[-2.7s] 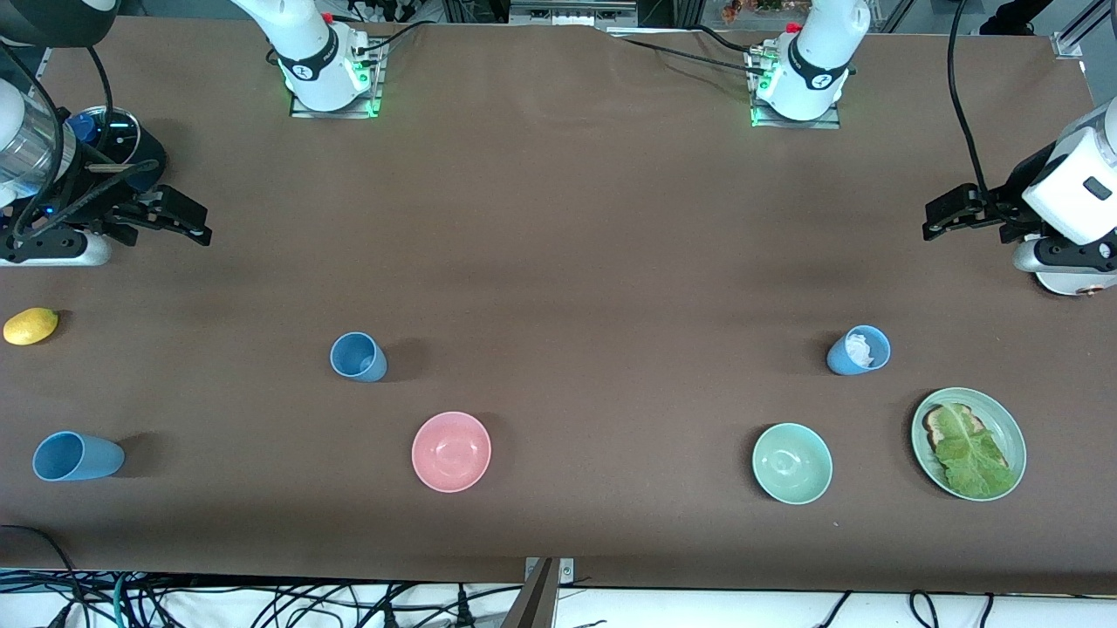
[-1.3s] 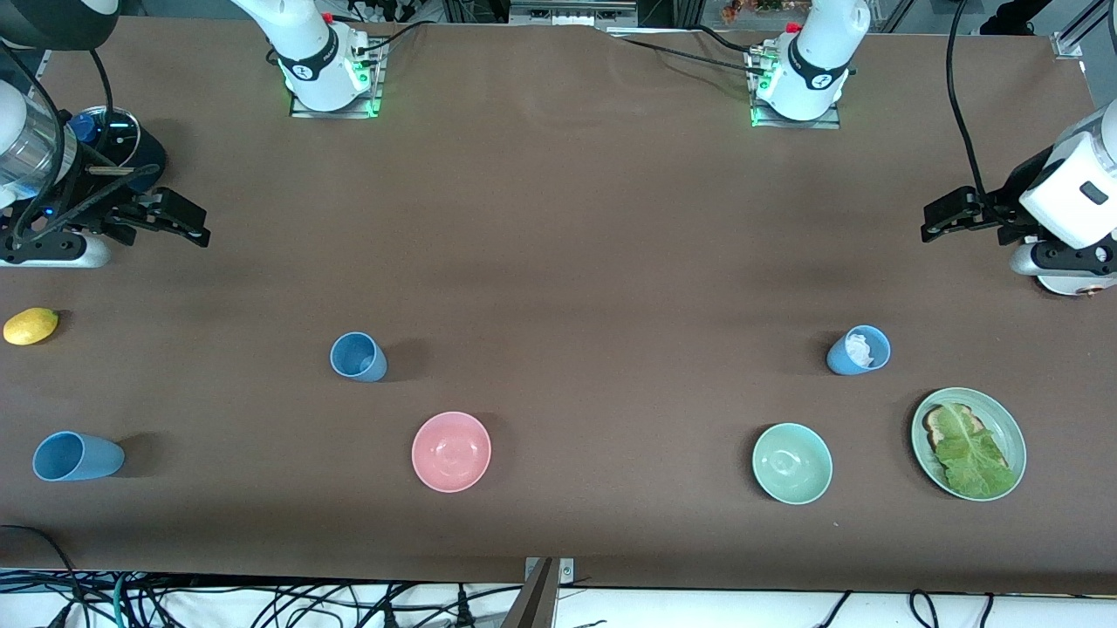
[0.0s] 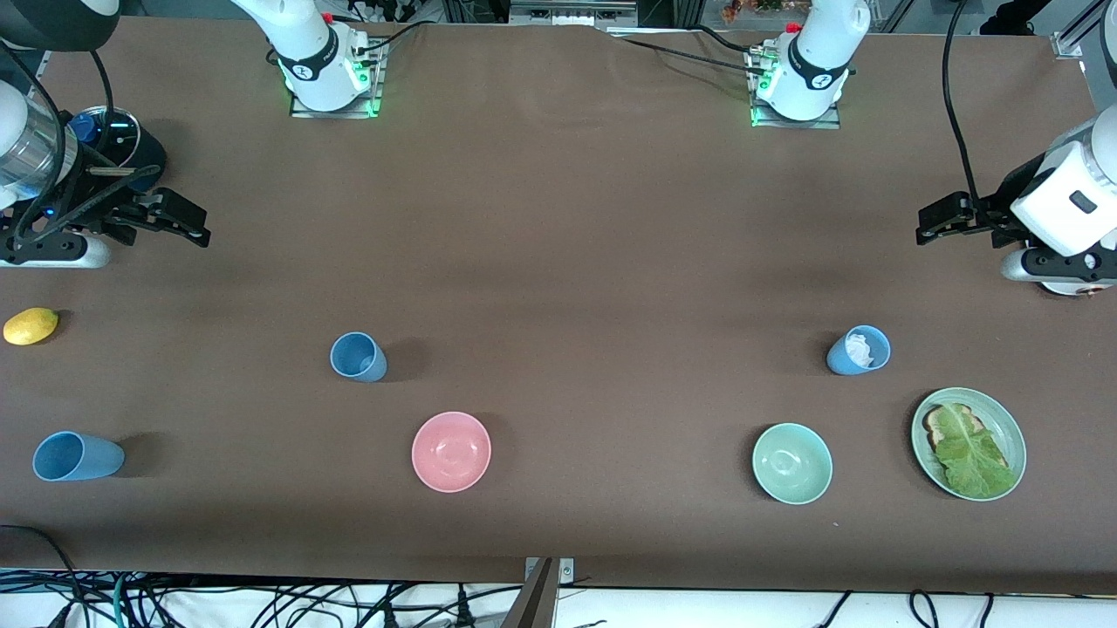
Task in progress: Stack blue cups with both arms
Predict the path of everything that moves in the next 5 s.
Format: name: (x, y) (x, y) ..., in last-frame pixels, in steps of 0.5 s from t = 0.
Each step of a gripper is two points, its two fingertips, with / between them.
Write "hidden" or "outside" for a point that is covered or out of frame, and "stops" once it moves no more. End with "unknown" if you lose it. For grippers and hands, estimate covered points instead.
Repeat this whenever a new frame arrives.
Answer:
robot's left gripper: (920, 237)/(990, 240) (916, 241)/(985, 244) (910, 235)/(981, 241) (917, 236)/(988, 241) (941, 240)/(1011, 246) (918, 269)/(982, 275) (900, 299)/(958, 305) (882, 315)/(936, 321) (869, 330)/(920, 336) (867, 342)/(917, 349) (861, 346)/(910, 353)

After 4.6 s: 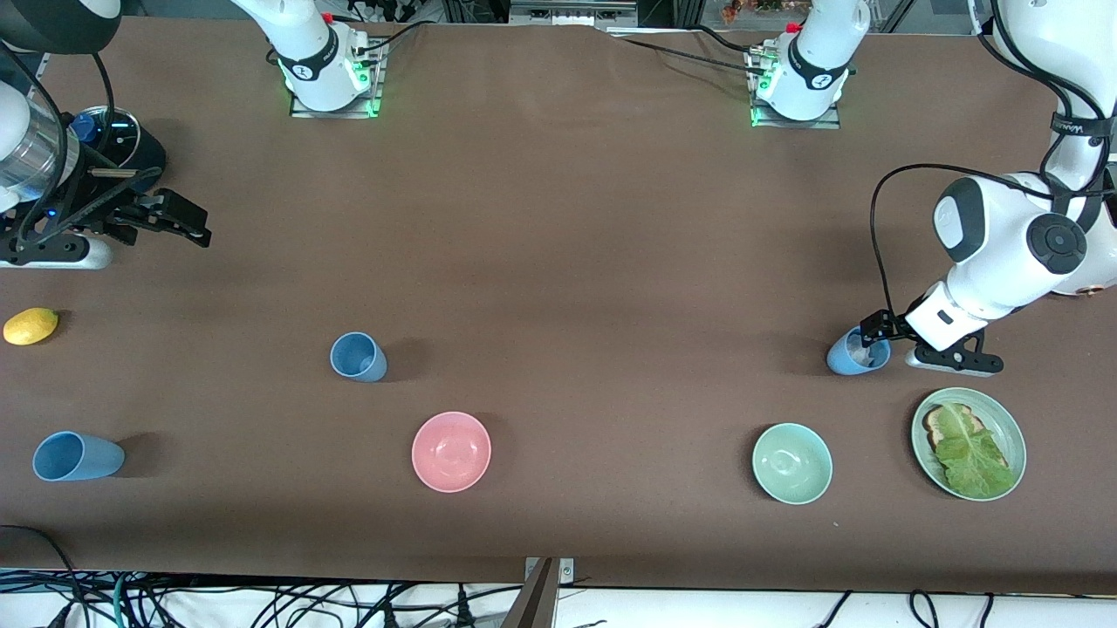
blue cup with white contents: (859, 351) (859, 351) (859, 351) (859, 351) (863, 348) (864, 339) (812, 330) (724, 309) (640, 295) (586, 292) (571, 303)
robot's left gripper: (866, 343)/(916, 350) (860, 346)/(909, 353) (866, 350)/(901, 356) (881, 355)/(884, 355) (885, 355)/(888, 355) (896, 344)/(899, 345) (835, 333)/(838, 334) (740, 306)/(743, 306) (637, 280)/(640, 279) (603, 281)/(606, 280) (590, 294)/(592, 293)

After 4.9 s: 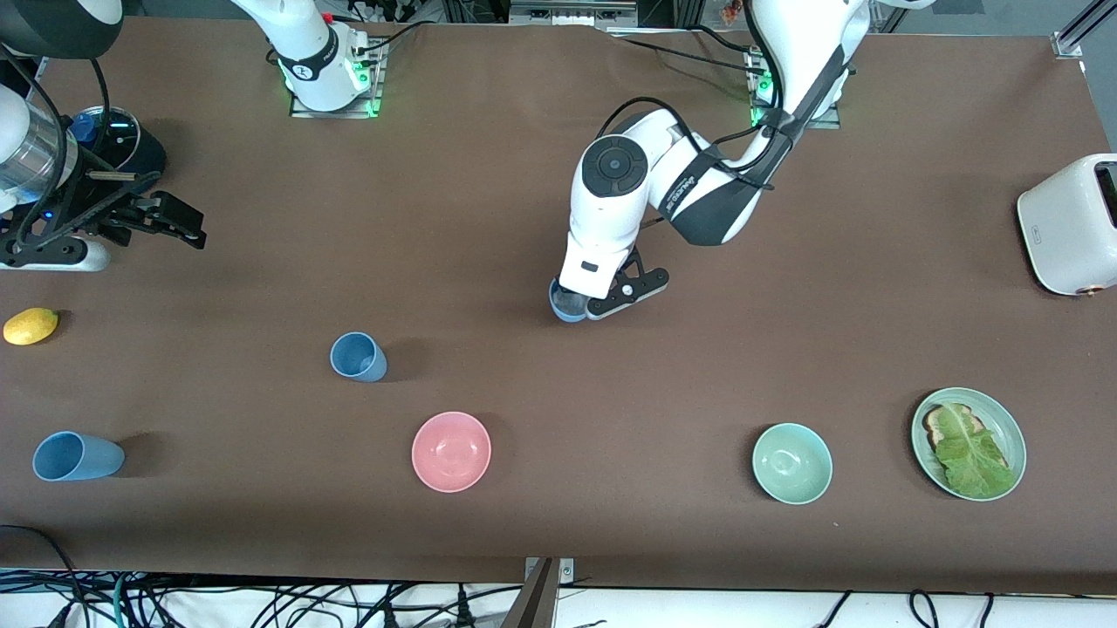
blue cup with white contents: (571, 298) (571, 315) (572, 322) stops
robot's left gripper: (590, 289)/(593, 288) (589, 306)/(591, 304) (588, 314)/(591, 313) (589, 320)/(591, 319) (578, 327)/(602, 316) (570, 332)/(604, 318) (568, 322)/(618, 303) (586, 289)/(641, 266) (627, 263)/(685, 234) (695, 280)/(762, 260) (808, 291)/(886, 288)
robot's right gripper: (131, 240)/(200, 242) (132, 238)/(199, 244) (138, 242)/(206, 246) (153, 245)/(221, 243) (182, 261)/(246, 257) (196, 275)/(260, 270) (220, 299)/(280, 293) (252, 324)/(308, 318) (283, 351)/(334, 345) (296, 347)/(344, 342) (307, 348)/(349, 342)

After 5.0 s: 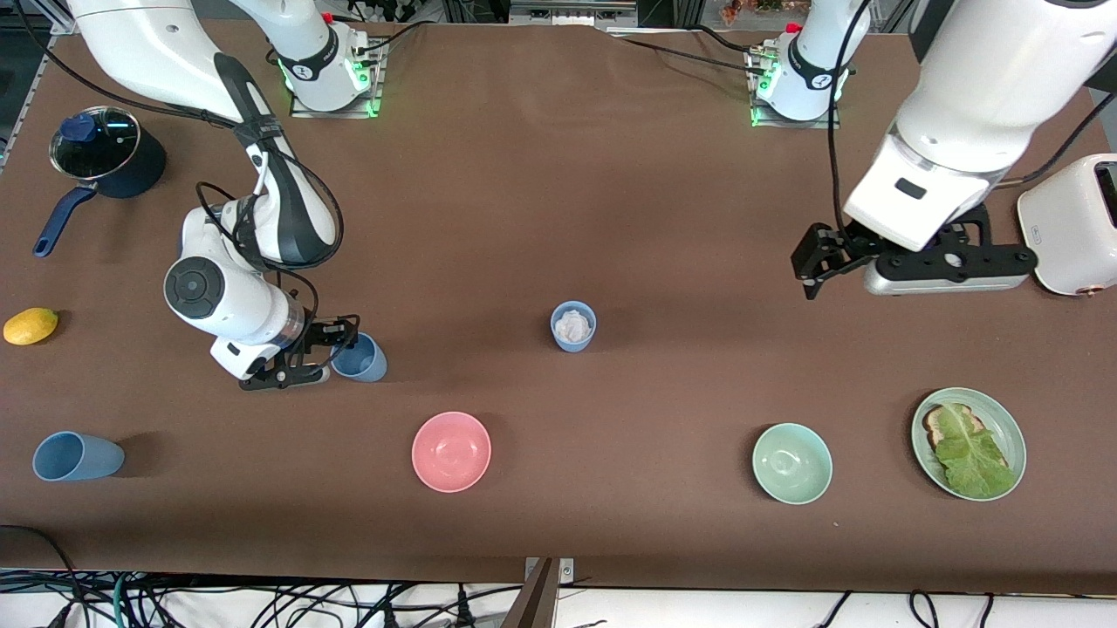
empty blue cup: (358, 358) (360, 353) (361, 348) (359, 345) (372, 328) (426, 296) (497, 262) (545, 257) (566, 286) (570, 302) (576, 297)
robot's left gripper: (809, 292)/(887, 288) (882, 302)/(956, 291) (934, 303)/(1003, 295) (919, 303)/(988, 298) (911, 301)/(979, 297) (940, 268)/(1009, 263) (943, 254)/(1013, 252) (963, 248)/(1037, 256) (975, 241)/(1049, 248) (990, 236)/(1065, 241) (990, 237)/(1064, 239)
robot's right gripper: (307, 348)/(349, 343) (322, 350)/(338, 348) (337, 349)/(338, 349) (331, 351)/(333, 351) (334, 333)/(336, 333) (394, 299)/(396, 298) (474, 251)/(476, 251) (518, 246)/(520, 247) (538, 280)/(540, 281) (542, 294)/(544, 294) (548, 289)/(550, 290)

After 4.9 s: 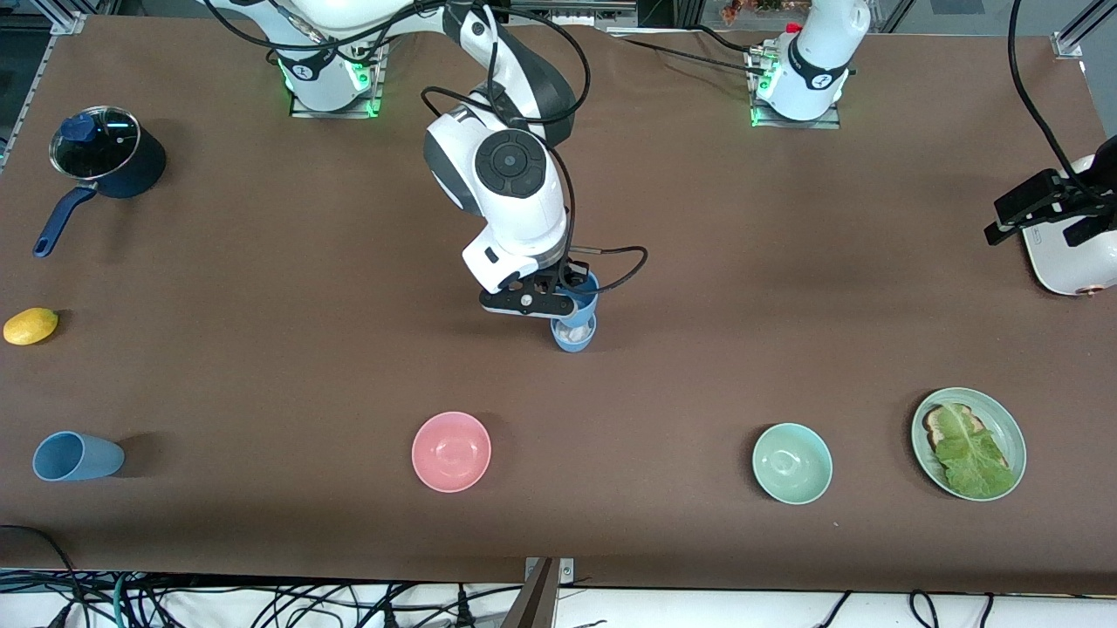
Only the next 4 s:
empty blue cup: (576, 297) (574, 302) (575, 310) (577, 319) stops
robot's left gripper: (990, 237)/(1064, 239) (990, 237)/(1063, 238) (976, 238)/(1054, 239) (981, 239)/(1058, 238) (972, 232)/(1049, 232) stops
robot's right gripper: (548, 289)/(550, 289) (547, 293)/(549, 294) (547, 298)/(549, 298) (541, 303)/(554, 305) (476, 308)/(531, 316) (292, 255)/(356, 252) (160, 226)/(227, 221) (135, 218)/(203, 214) (136, 222)/(204, 218)

